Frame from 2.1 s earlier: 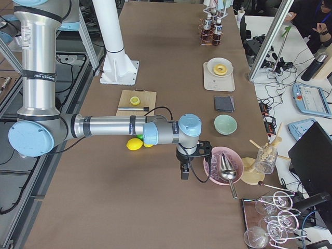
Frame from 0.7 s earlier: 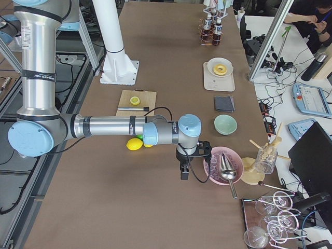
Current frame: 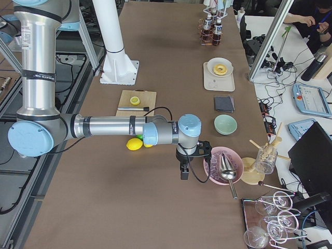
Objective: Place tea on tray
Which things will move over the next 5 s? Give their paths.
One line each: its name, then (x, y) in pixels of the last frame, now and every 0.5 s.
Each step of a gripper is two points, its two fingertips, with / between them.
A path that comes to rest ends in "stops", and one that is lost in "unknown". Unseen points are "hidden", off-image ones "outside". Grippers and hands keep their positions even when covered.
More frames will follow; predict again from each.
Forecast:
robot's left gripper: outside outside outside outside outside (201, 2)/(201, 5) (202, 8)/(204, 12) (205, 11)/(207, 15) (207, 14)/(209, 17) stops
robot's right gripper: (182, 160)/(183, 177) (182, 160)/(183, 177) (186, 156)/(188, 173) (191, 149)/(196, 165) (196, 139)/(202, 154) (197, 133)/(202, 147) stops

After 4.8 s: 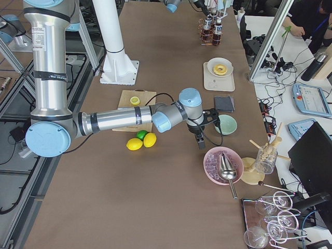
tea bottle with white cap: (206, 28) (206, 28) (206, 28) (208, 23) (206, 20) (204, 16) (202, 13) (196, 29) (189, 47) (186, 52) (183, 58)
robot's left gripper: (208, 15)/(209, 19) (209, 16)/(210, 19) (210, 16)/(210, 18) (211, 12)/(211, 14) (211, 6)/(212, 7) outside outside (203, 14)/(202, 16) (194, 34)/(193, 37) (188, 46)/(187, 49) (184, 49)/(183, 52)
robot's right gripper: (197, 133)/(202, 147) (197, 133)/(202, 147) (197, 133)/(202, 147) (197, 133)/(202, 148) (197, 133)/(202, 148) (197, 133)/(201, 148) (198, 131)/(202, 145) (199, 118)/(205, 131) (200, 112)/(207, 125) stops

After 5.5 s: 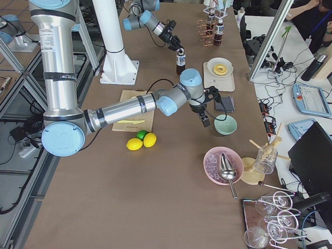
robot's left gripper: (183, 51)/(181, 53) (181, 52)/(180, 54) (181, 52)/(180, 54) (182, 51)/(180, 55) (184, 40)/(181, 46) (190, 33)/(188, 37) (189, 23)/(188, 28) (185, 14)/(183, 19) stops
robot's right gripper: (199, 113)/(206, 126) (199, 113)/(206, 126) (199, 113)/(206, 126) (199, 113)/(206, 126) (200, 110)/(207, 123) (206, 84)/(211, 96) (199, 58)/(203, 70) (185, 45)/(188, 55) (180, 43)/(183, 52) (180, 45)/(182, 53) (180, 48)/(183, 55)

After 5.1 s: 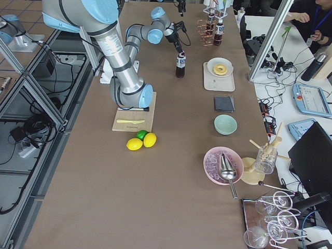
tea bottle with white cap: (181, 65) (181, 65) (181, 65) (181, 65) (181, 64) (182, 64) (195, 67) (209, 71) (224, 75) stops
robot's right gripper: (181, 48)/(183, 55) (182, 49)/(184, 56) (183, 50)/(185, 57) (183, 51)/(185, 57) (182, 52)/(184, 57) (184, 52)/(185, 55) (198, 50)/(199, 53) (218, 52)/(219, 55) (229, 61)/(230, 64) stops

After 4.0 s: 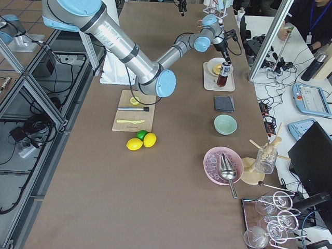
robot's left gripper: (185, 13)/(182, 17) (186, 13)/(183, 17) (186, 13)/(183, 17) (186, 13)/(183, 17) (186, 13)/(183, 17) (186, 9)/(183, 13) outside/(183, 1) outside outside outside outside
robot's right gripper: (229, 61)/(230, 64) (229, 62)/(230, 65) (229, 62)/(230, 65) (229, 62)/(230, 66) (229, 56)/(231, 65) (231, 54)/(233, 64) (225, 72)/(227, 83) (207, 117)/(212, 130) (185, 152)/(187, 169) (180, 157)/(180, 175) (179, 157)/(178, 175)

